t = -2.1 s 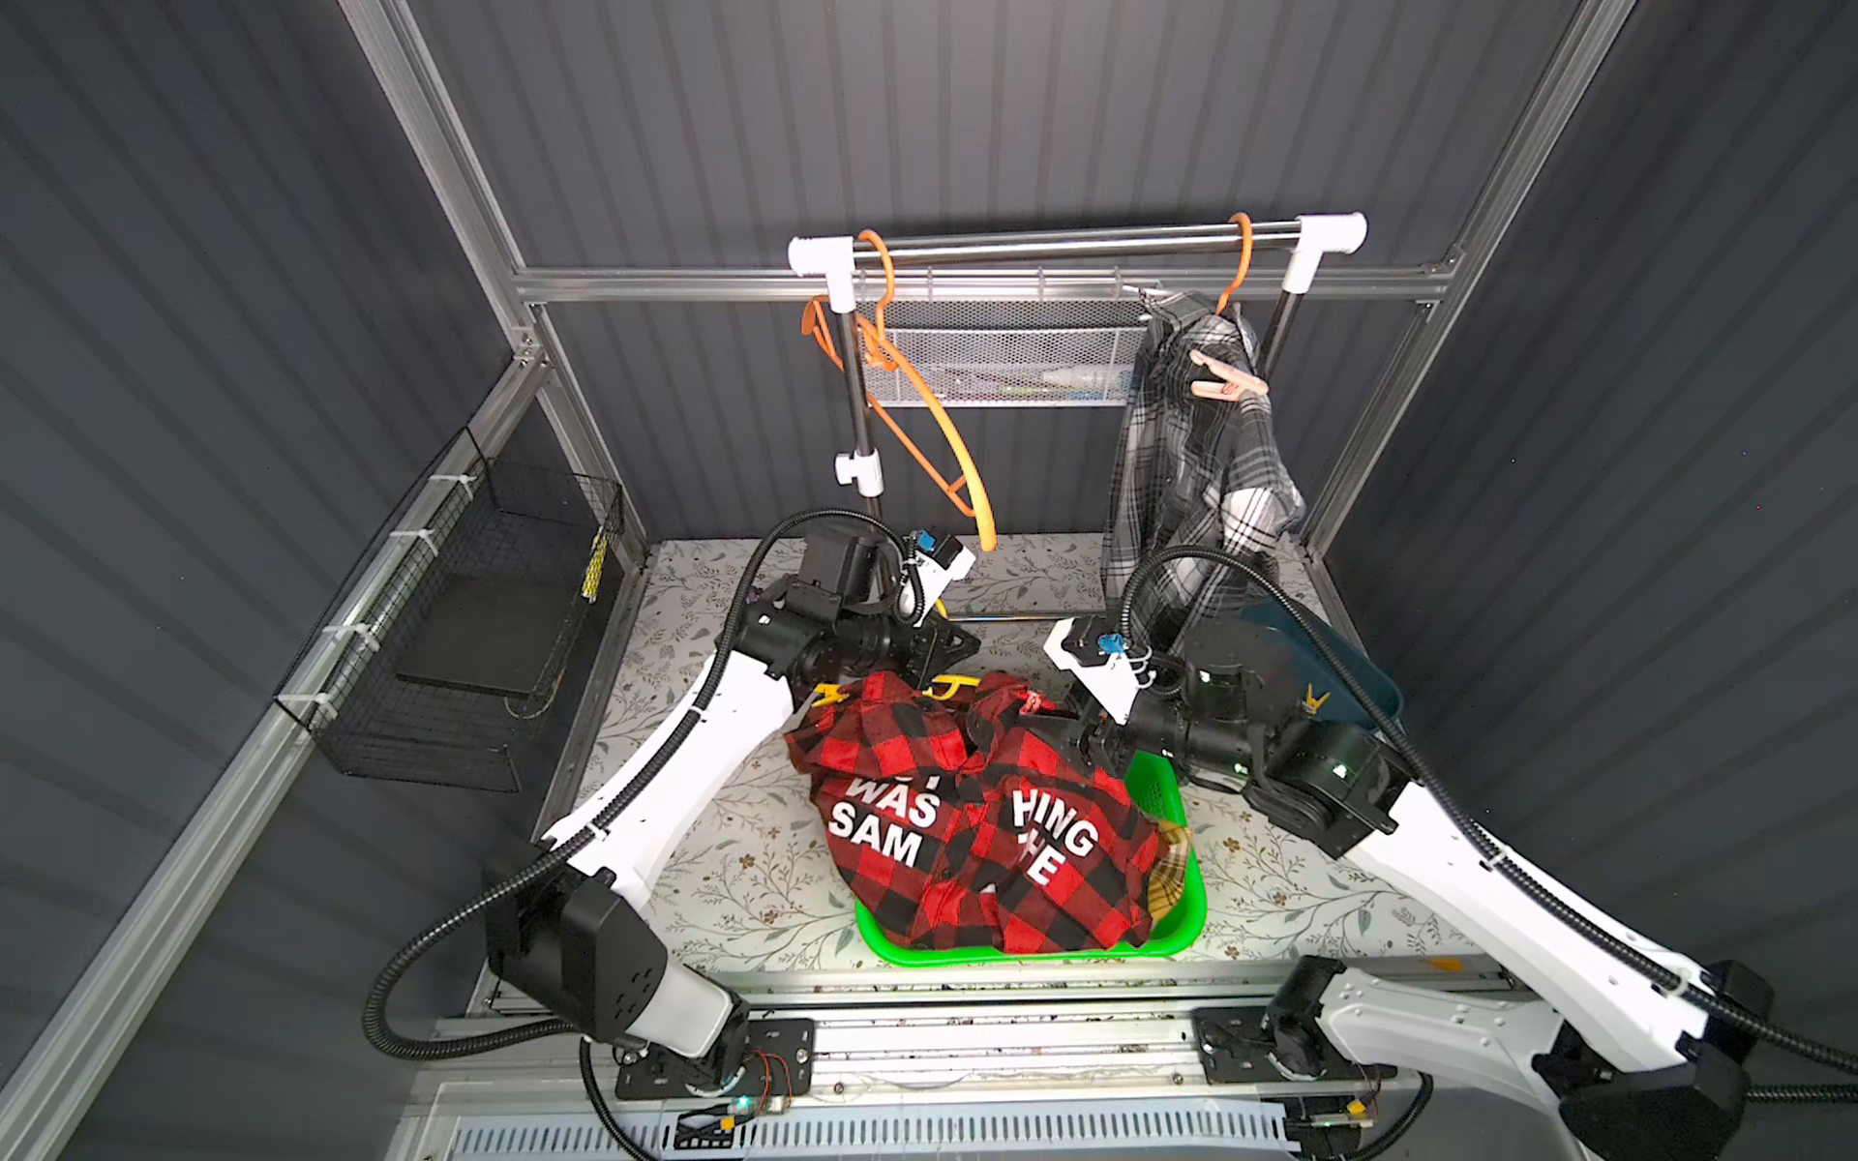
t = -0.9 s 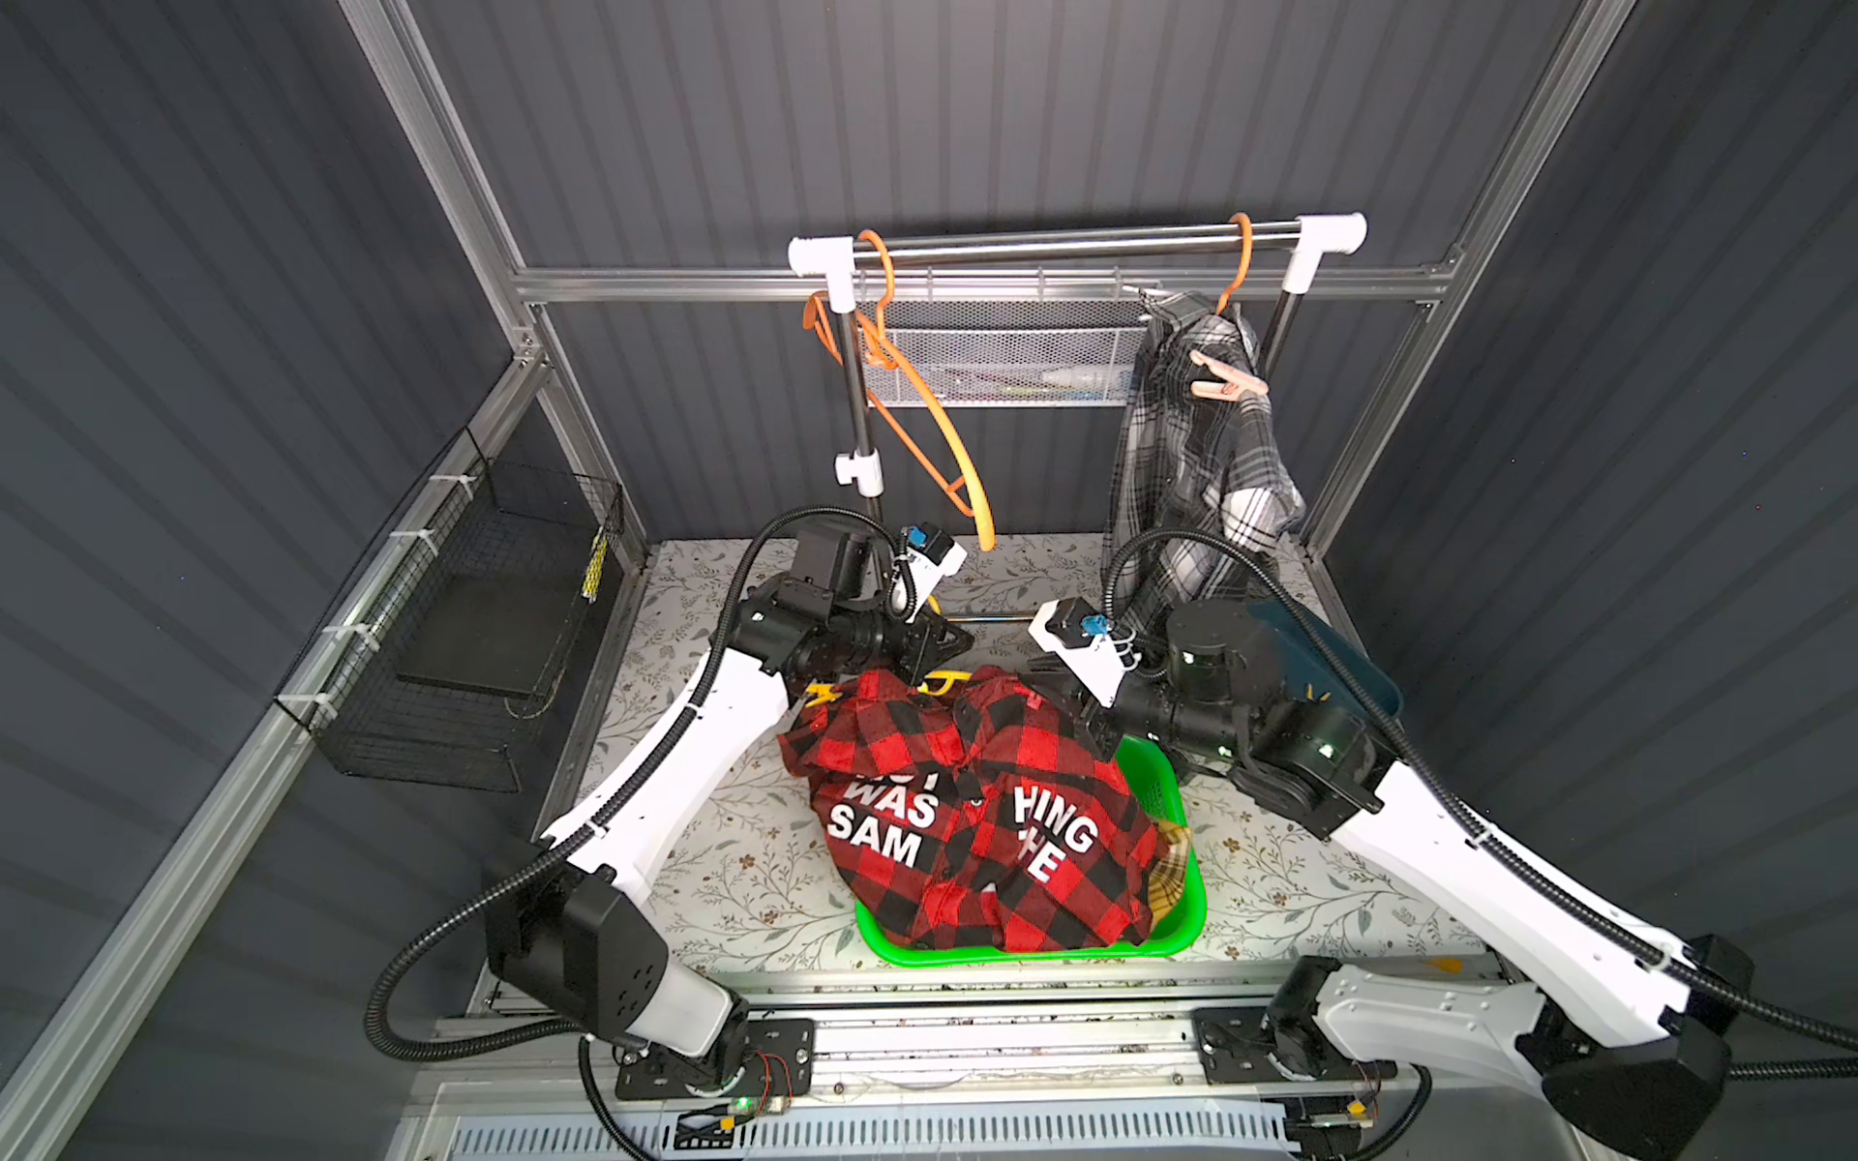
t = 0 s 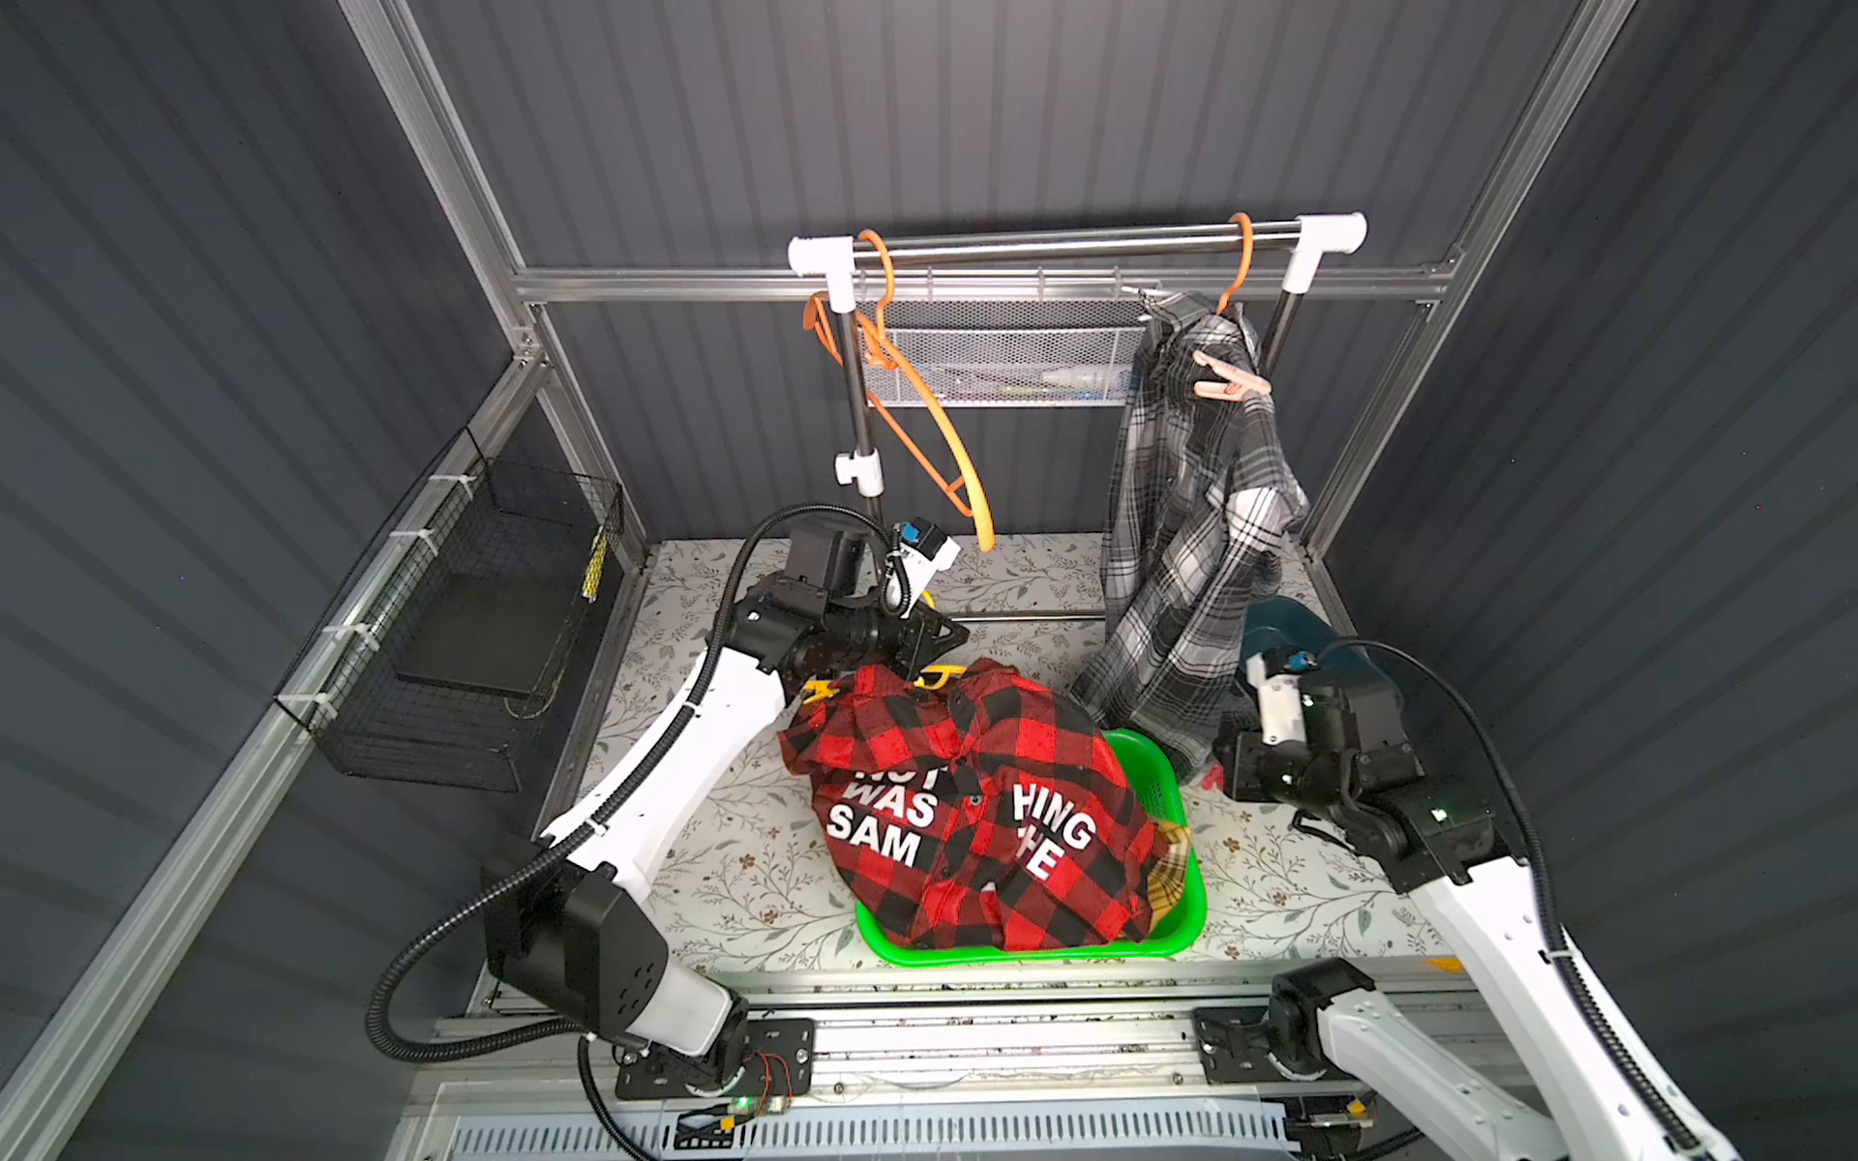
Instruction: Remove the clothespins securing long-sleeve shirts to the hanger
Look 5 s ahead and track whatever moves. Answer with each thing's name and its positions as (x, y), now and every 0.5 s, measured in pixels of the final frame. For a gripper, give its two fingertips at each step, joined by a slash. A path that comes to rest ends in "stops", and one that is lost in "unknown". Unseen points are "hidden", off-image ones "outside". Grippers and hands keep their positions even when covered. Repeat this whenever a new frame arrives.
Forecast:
yellow hanger: (935, 688) (935, 688) (935, 688) (935, 685) (935, 683) (935, 682) (939, 682) (946, 682) (991, 665) (1018, 648) (1021, 648)
red clothespin: (1213, 775) (1306, 700) (1321, 673) hidden (1315, 670) hidden hidden (1315, 670) hidden hidden hidden
yellow clothespin: (819, 691) (819, 691) (819, 691) (822, 688) (820, 688) (819, 688) (826, 684) (839, 676) (892, 648) (907, 618) (899, 614)
robot's left gripper: (962, 633)/(964, 635) (960, 632)/(962, 633) (961, 631)/(963, 633) (962, 627)/(964, 628) (959, 626)/(962, 627) (957, 624)/(960, 626) (962, 630)/(965, 632) (961, 614)/(977, 626) (905, 580)/(946, 617) (872, 570)/(911, 618) (886, 579)/(912, 630)
robot's right gripper: (1215, 745)/(1221, 745) (1319, 702)/(1325, 706) (1336, 633)/(1366, 654) (1243, 643)/(1278, 658) (1133, 764)/(1163, 754) (1086, 707)/(1114, 682) (1026, 686)/(1053, 662) (1023, 704)/(1028, 699) (1081, 704)/(1085, 701) (1114, 696)/(1117, 693) (1116, 696)/(1119, 694)

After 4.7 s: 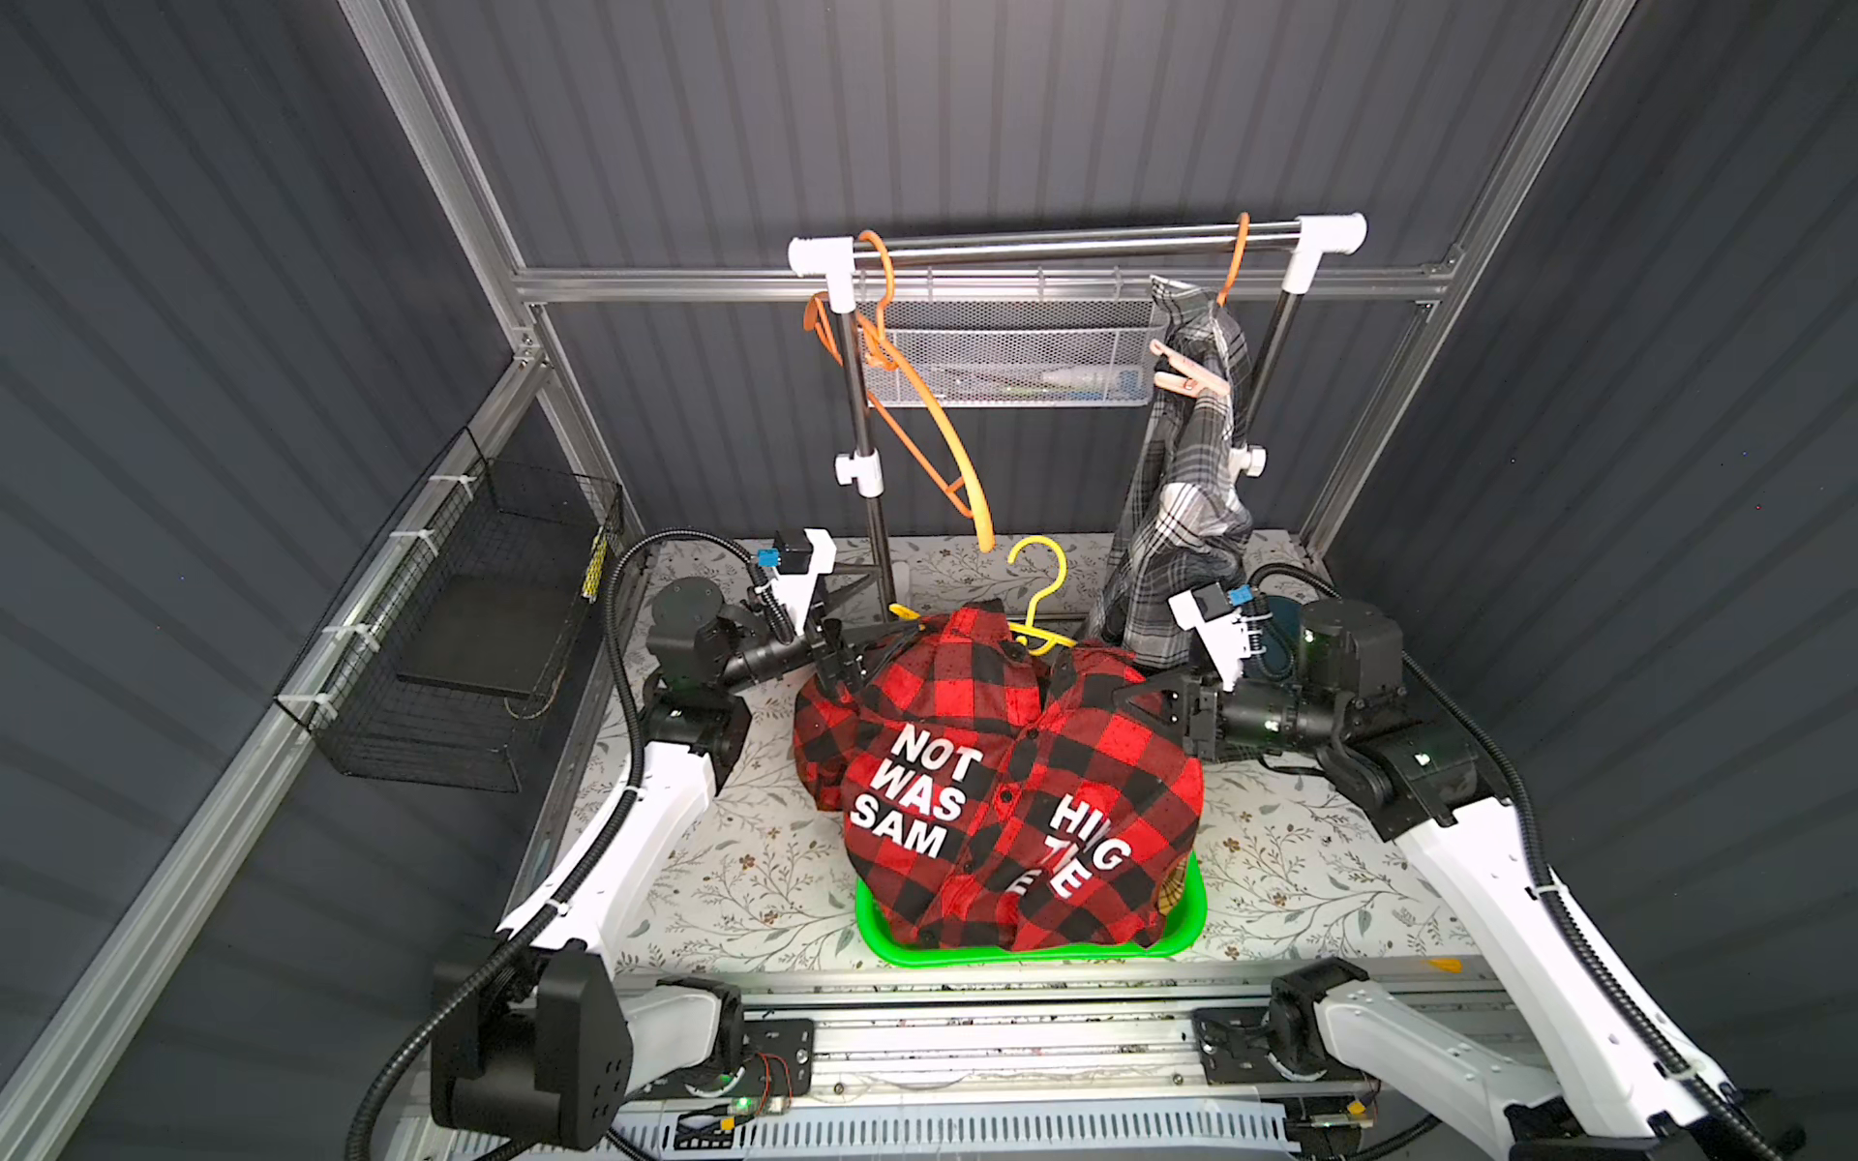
yellow hanger: (1022, 647) (1020, 649) (1019, 652) (1012, 669) (1010, 724) (1010, 742) stops
yellow clothespin: (903, 612) (896, 616) (896, 625) (895, 623) (915, 623) (904, 619) (898, 623) (902, 624) (923, 636) (947, 650) (1047, 717)
grey plaid shirt: (1179, 525) (1179, 525) (1179, 525) (1179, 525) (1174, 530) (1173, 531) (1164, 510) (1150, 493) (1155, 501) (1165, 514) (1163, 534)
robot's left gripper: (880, 571)/(913, 623) (893, 587)/(913, 631) (904, 600)/(910, 618) (904, 602)/(905, 604) (928, 590)/(929, 592) (899, 585)/(901, 586) (896, 593)/(898, 593) (904, 597)/(906, 597) (912, 602)/(913, 602) (875, 595)/(926, 606) (838, 570)/(901, 584)
robot's right gripper: (1118, 693)/(1120, 691) (1115, 699)/(1117, 696) (1113, 699)/(1116, 696) (1103, 708)/(1106, 705) (1078, 773)/(1090, 769) (1085, 732)/(1118, 713) (950, 673)/(985, 648) (895, 652)/(926, 630) (902, 641)/(909, 636) (935, 658)/(942, 653) (1043, 749)/(1051, 745)

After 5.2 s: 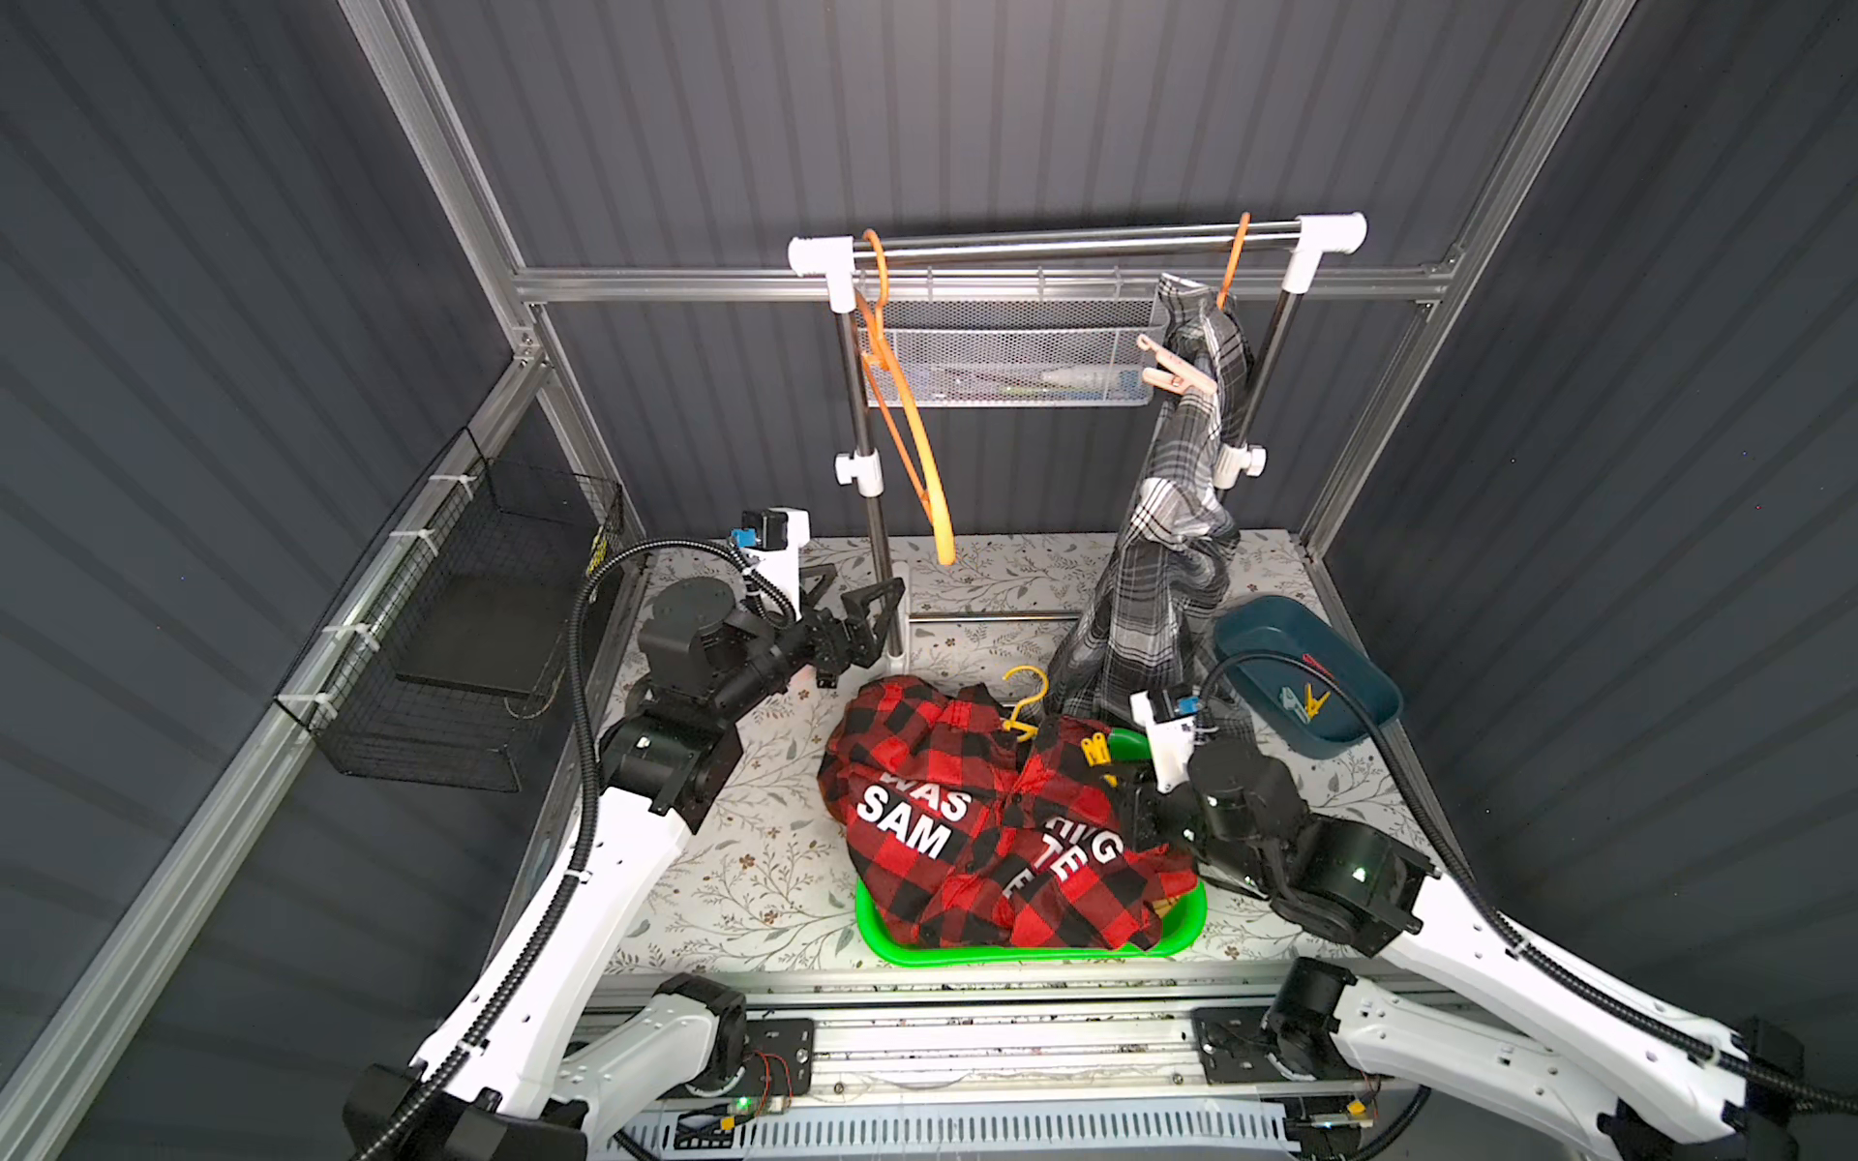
yellow clothespin: (1095, 749) hidden hidden (1289, 697) hidden (1283, 697) stops
robot's left gripper: (838, 569)/(900, 585) (837, 578)/(899, 595) (835, 590)/(897, 608) (868, 619)/(915, 635) (944, 708)/(982, 720) (984, 777)/(1024, 791) (982, 785)/(1020, 799) (978, 788)/(1015, 802) (976, 790)/(1014, 803) (976, 790)/(1014, 804) (963, 772)/(1007, 788)
robot's right gripper: (1096, 768)/(1103, 765) (1224, 744)/(1231, 748) (1282, 688)/(1288, 693) (1290, 643)/(1316, 666) (1236, 644)/(1269, 660) (1107, 732)/(1143, 727) (1025, 725)/(1058, 721) (1031, 716)/(1057, 721) (1013, 703)/(1036, 709) (1008, 707)/(1013, 706) (1014, 712)/(1016, 710)

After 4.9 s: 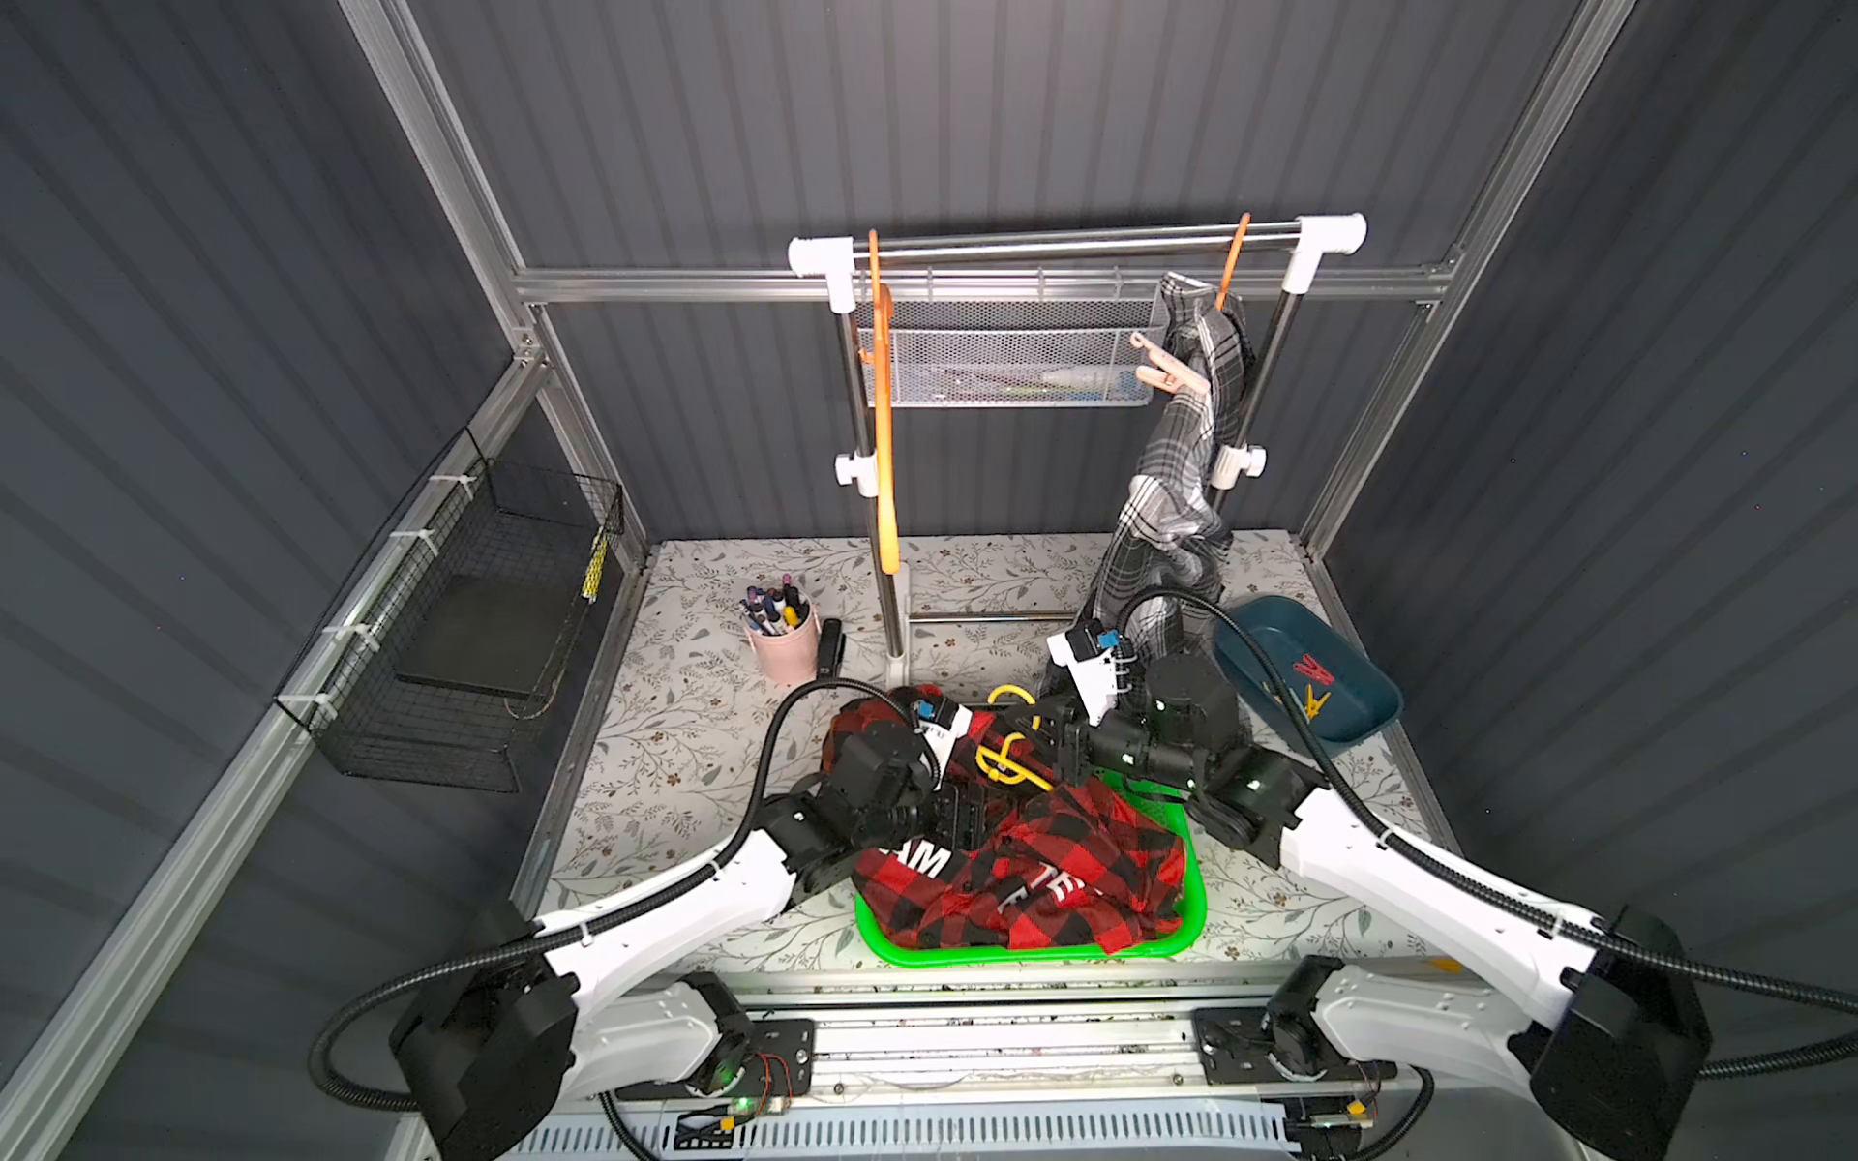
yellow hanger: (1002, 772) (1013, 763) (1010, 766) (1012, 752) (1027, 744) (1034, 746) (1033, 746) (1023, 746) (1013, 742) (996, 732) (958, 701)
robot's left gripper: (970, 784)/(1011, 799) (938, 700)/(991, 725) (944, 708)/(985, 731) (951, 705)/(953, 705) (894, 674)/(895, 675) (878, 695)/(879, 695) (894, 735)/(895, 735) (925, 727)/(963, 732) (940, 693)/(981, 691) (951, 683)/(987, 675) (974, 646)/(976, 644)
robot's right gripper: (1009, 714)/(1011, 712) (1027, 708)/(1029, 706) (1020, 715)/(1022, 713) (1023, 714)/(1025, 712) (1071, 703)/(1073, 701) (1099, 710)/(1101, 707) (1089, 701)/(1091, 699) (1040, 697)/(1042, 695) (1025, 688)/(1027, 685) (1007, 691)/(1009, 688) (993, 713)/(1007, 694)

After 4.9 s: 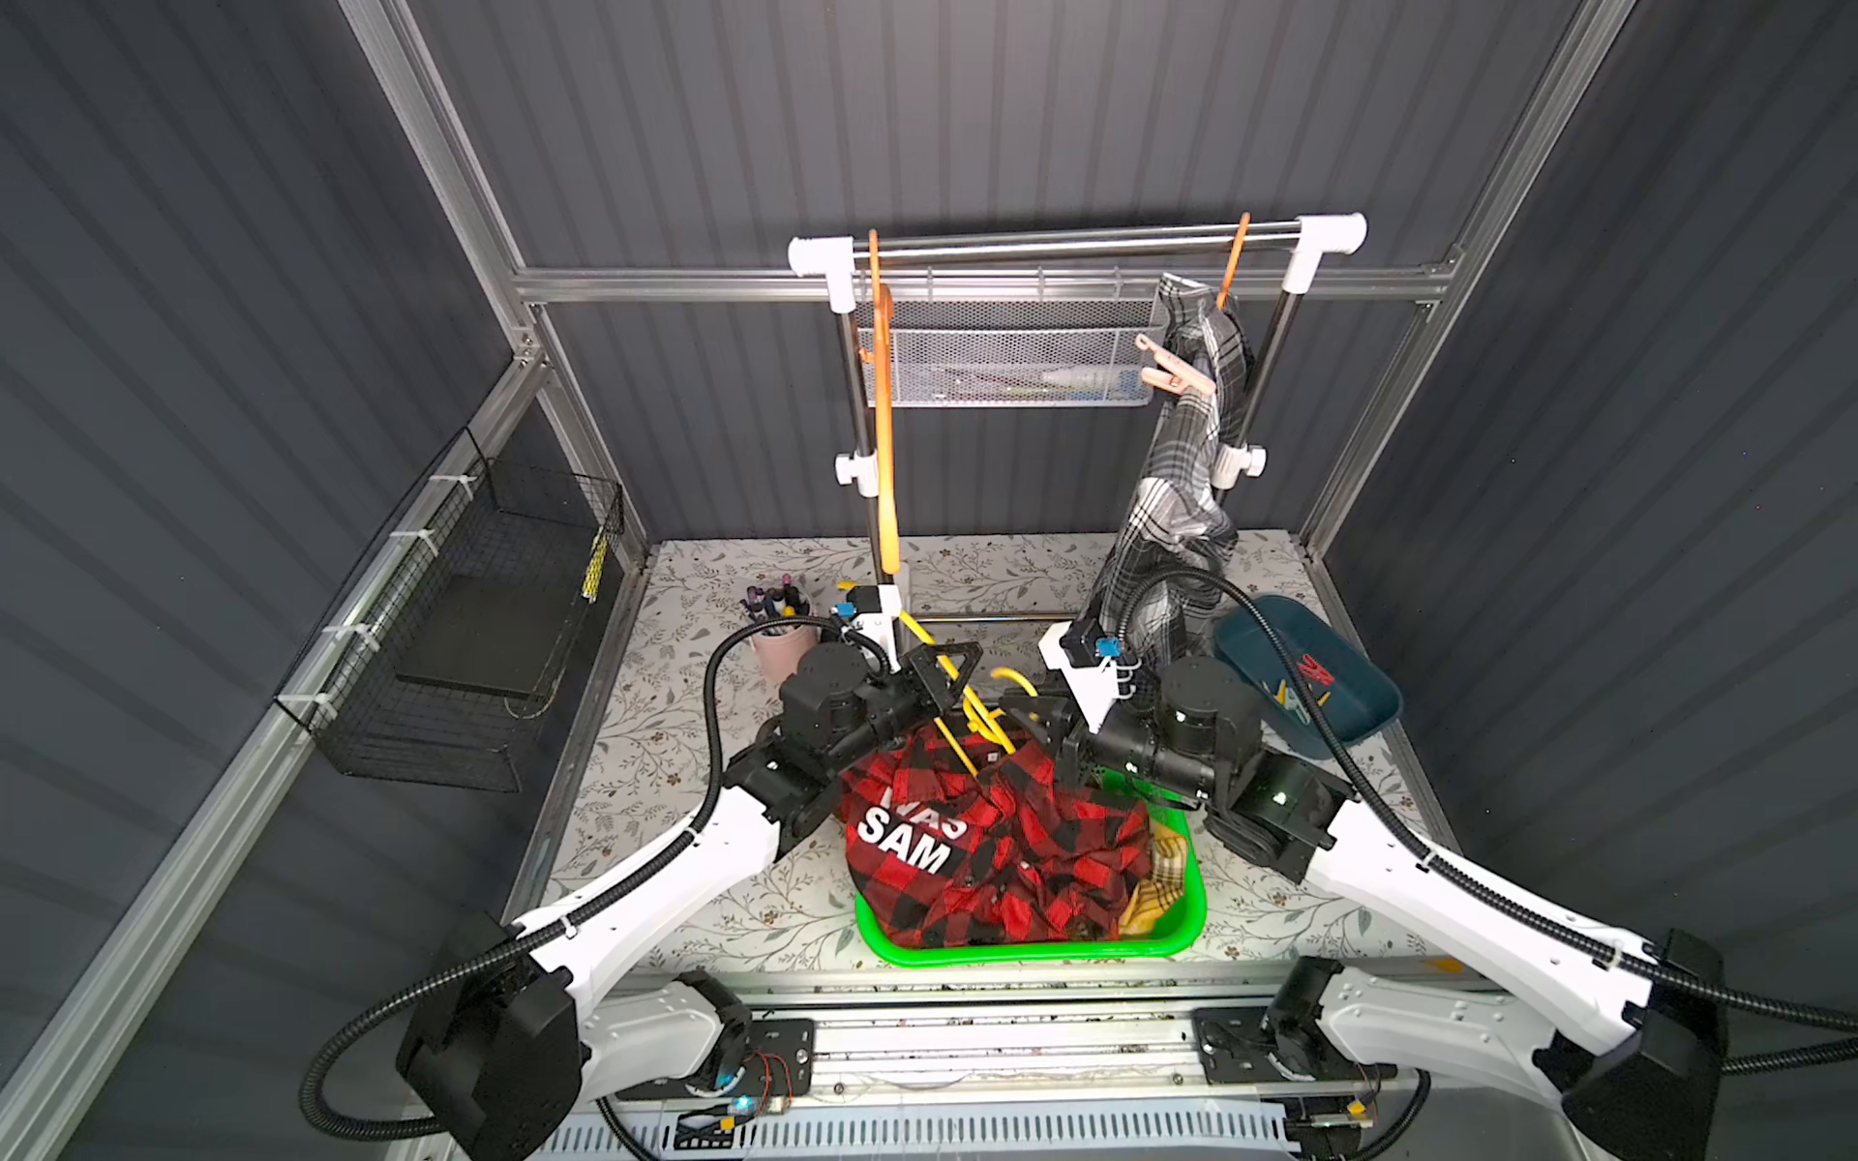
yellow hanger: (972, 711) (900, 660) (835, 633) (830, 630) (830, 630) (832, 632) (868, 629) (955, 652) (1031, 688) (1080, 627) (1054, 517)
robot's left gripper: (975, 648)/(977, 647) (930, 612)/(932, 611) (797, 555)/(798, 553) (779, 561)/(778, 559) (781, 558)/(779, 556) (785, 558)/(783, 556) (791, 556)/(782, 547) (793, 558)/(770, 532) (777, 571)/(764, 541) (721, 584)/(750, 553) (708, 616)/(749, 579)
robot's right gripper: (1001, 701)/(1004, 696) (996, 756)/(1024, 722) (1028, 769)/(1060, 751) (1054, 712)/(1084, 681) (977, 688)/(1009, 653) (933, 693)/(960, 662) (937, 696)/(943, 689) (1056, 734)/(1063, 727) (1118, 754)/(1126, 748) (1152, 707)/(1162, 703) (1125, 608)/(1137, 603)

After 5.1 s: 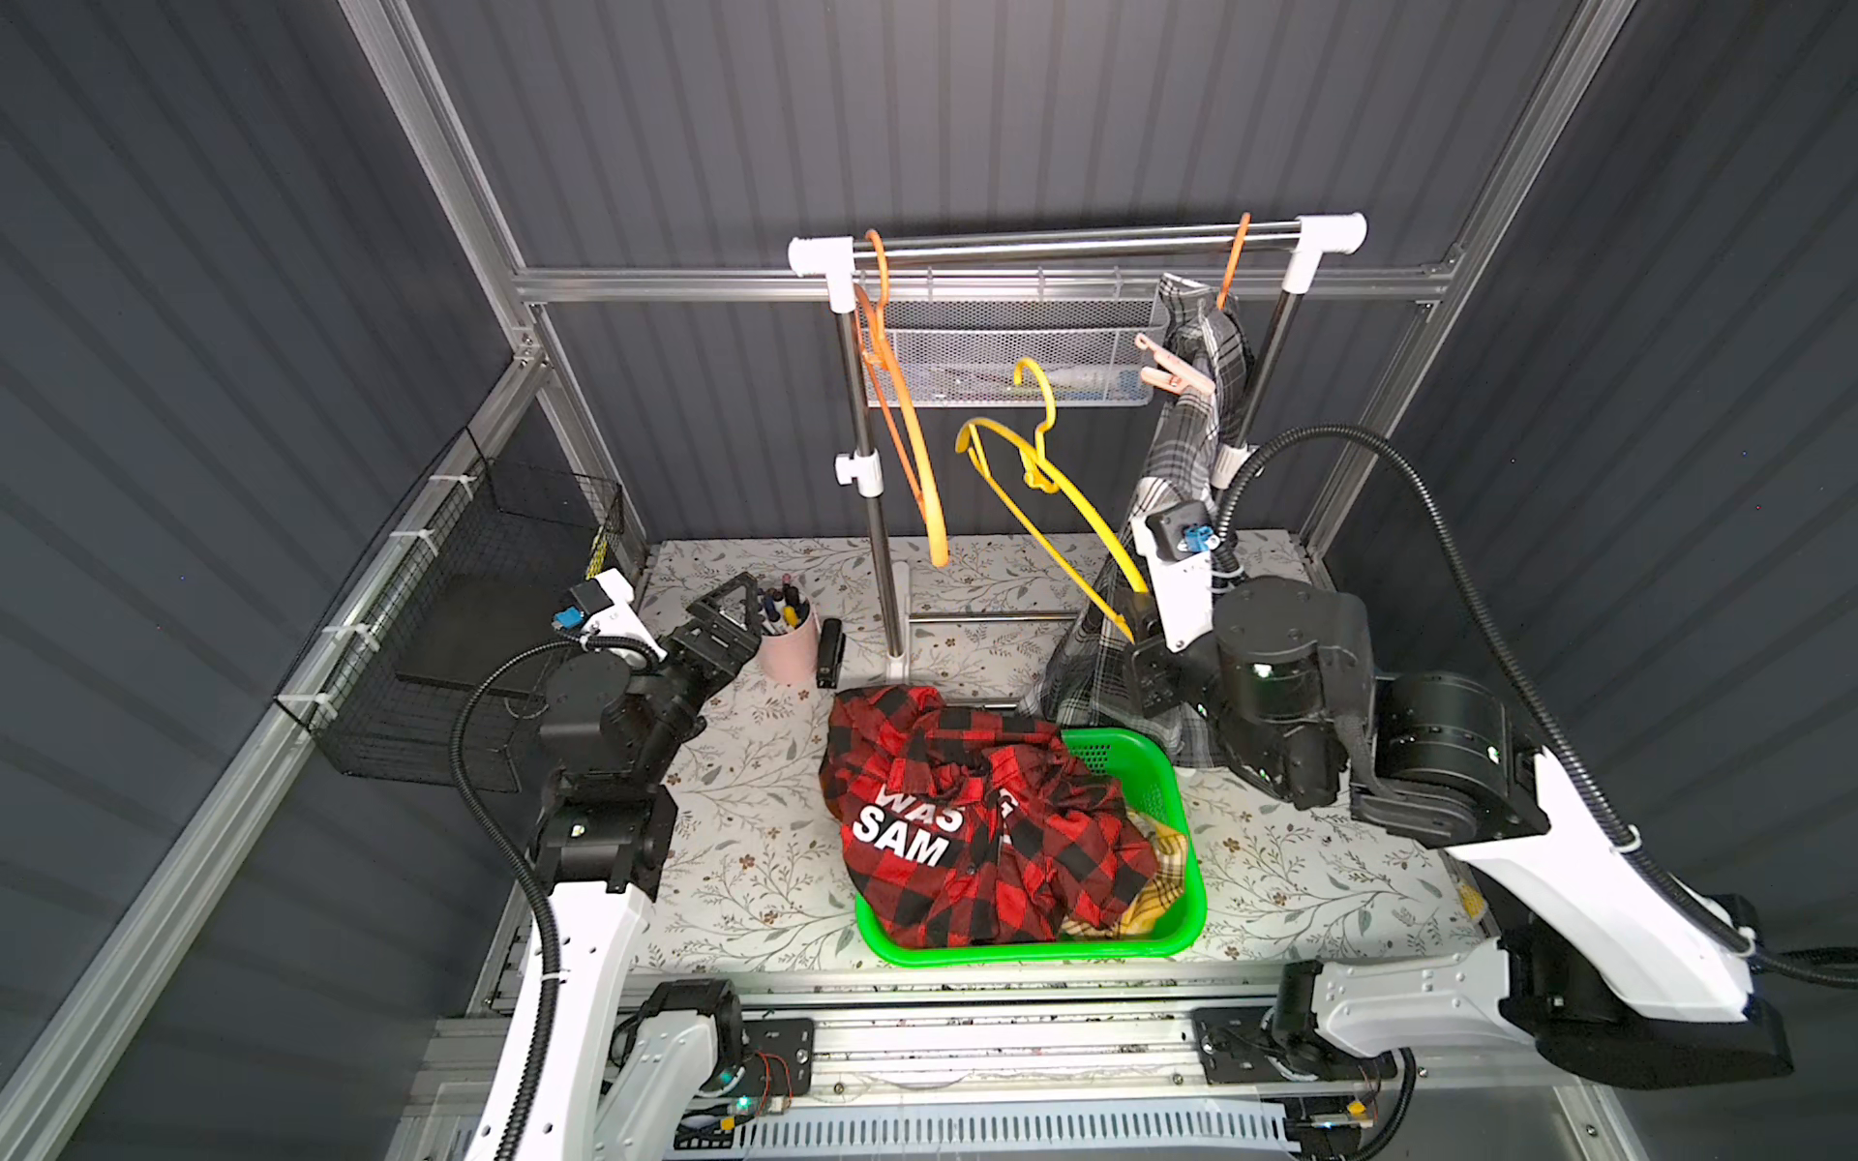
red plaid shirt: (978, 824) (978, 824) (978, 824) (978, 824) (978, 824) (979, 824) (981, 824) (979, 821) (985, 821) (999, 835) (1010, 852)
yellow hanger: (1051, 502) (1013, 385) (972, 378) (948, 383) (939, 399) stops
robot's left gripper: (707, 616)/(748, 579) (698, 624)/(742, 585) (694, 637)/(742, 597) (703, 655)/(750, 613) (773, 727)/(808, 682) (811, 765)/(836, 719) (838, 770)/(844, 735) (838, 701)/(838, 701) (926, 646)/(927, 646) (1054, 784)/(1054, 784) (1068, 833)/(1068, 833)
robot's right gripper: (1120, 595)/(1132, 589) (1084, 480)/(1097, 475) (1034, 440)/(1046, 435) (983, 481)/(1025, 459) (1017, 646)/(1096, 601) (1013, 707)/(1087, 669) (1011, 709)/(1084, 672) (1013, 708)/(1089, 671) (1036, 692)/(1114, 658) (1087, 680)/(1169, 651) (1061, 745)/(1133, 728)

